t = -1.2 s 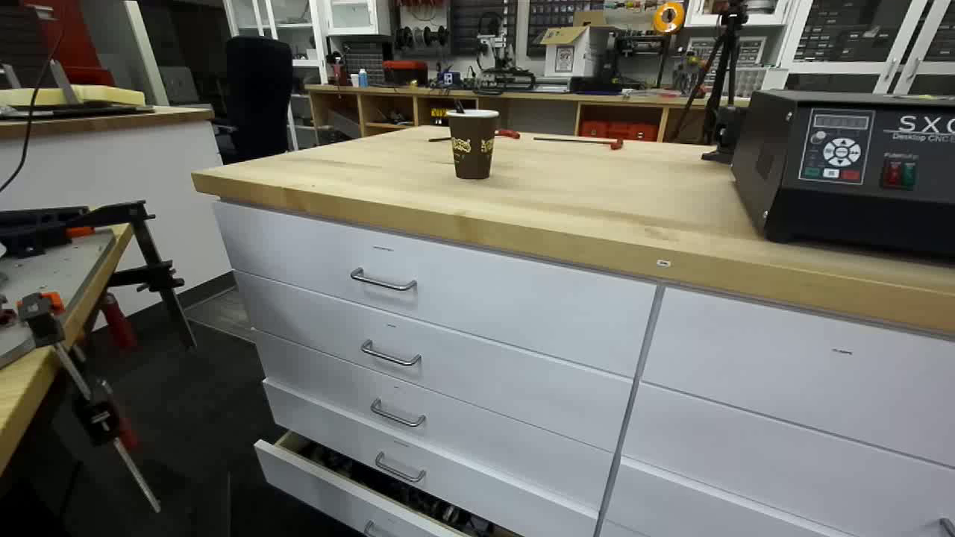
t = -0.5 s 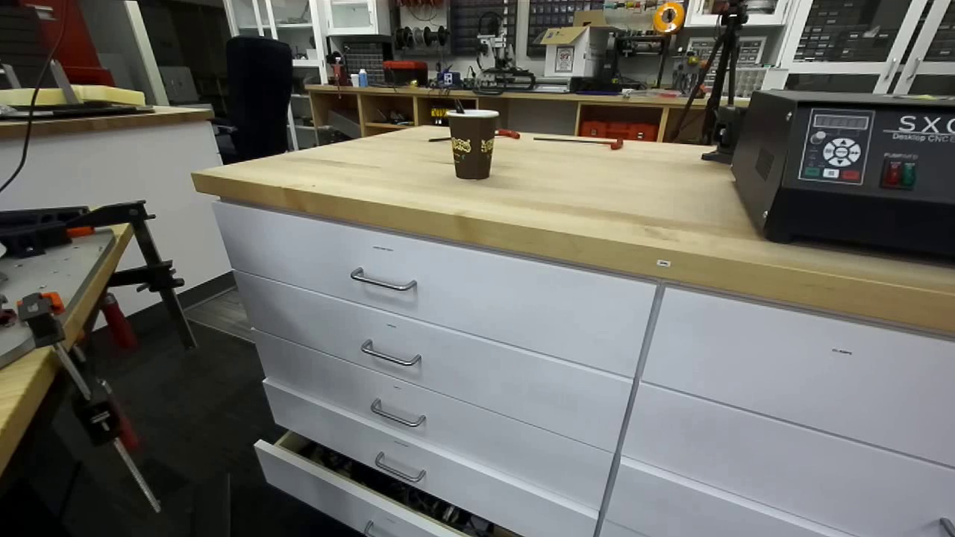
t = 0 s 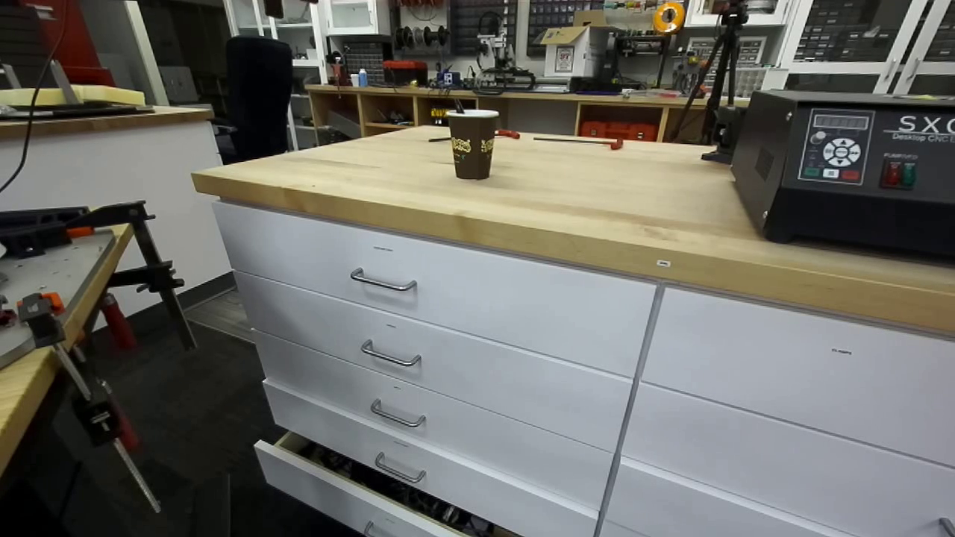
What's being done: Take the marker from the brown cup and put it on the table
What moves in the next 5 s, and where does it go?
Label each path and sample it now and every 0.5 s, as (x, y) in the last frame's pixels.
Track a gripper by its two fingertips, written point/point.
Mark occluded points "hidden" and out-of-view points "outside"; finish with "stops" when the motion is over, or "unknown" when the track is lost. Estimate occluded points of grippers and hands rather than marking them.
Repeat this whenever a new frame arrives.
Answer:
black robot gripper: outside (354, 70)/(391, 66) (396, 78)/(432, 73) (441, 89)/(474, 83) (448, 93)/(481, 88) (439, 94)/(473, 89) (446, 101)/(472, 98) (456, 107)/(468, 106) stops

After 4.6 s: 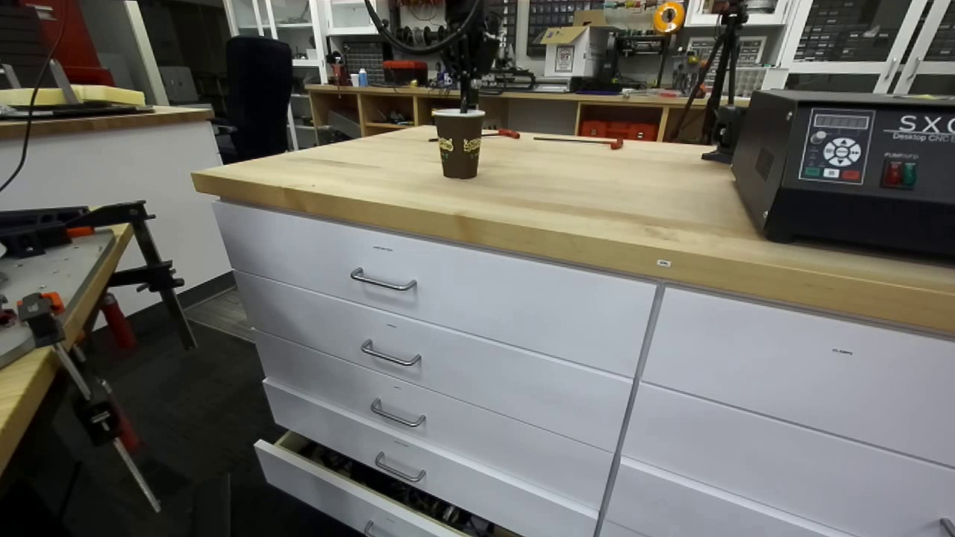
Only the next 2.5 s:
marker: (461, 134) (459, 131) (449, 110) (429, 87) (383, 83) (346, 101)
black robot gripper: (461, 109)/(469, 107) (460, 106)/(468, 105) (450, 86)/(458, 85) (430, 65)/(438, 64) (385, 61)/(392, 60) (348, 79)/(355, 78)

